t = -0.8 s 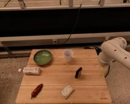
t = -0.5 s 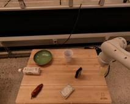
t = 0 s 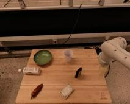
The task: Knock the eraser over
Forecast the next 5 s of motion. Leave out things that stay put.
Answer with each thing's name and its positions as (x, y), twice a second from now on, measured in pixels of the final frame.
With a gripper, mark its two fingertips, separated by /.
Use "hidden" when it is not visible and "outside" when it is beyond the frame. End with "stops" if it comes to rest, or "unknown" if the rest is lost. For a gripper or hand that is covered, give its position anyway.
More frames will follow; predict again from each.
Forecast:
robot's right gripper: (100, 75)/(96, 61) (100, 75)/(96, 61) (98, 76)/(94, 62) (97, 77)/(93, 62) (95, 76)/(91, 63) (95, 77)/(90, 63) (94, 77)/(89, 63) (91, 74)/(88, 68) (86, 71)/(86, 71) (83, 72)/(83, 71) (79, 73)/(79, 72)

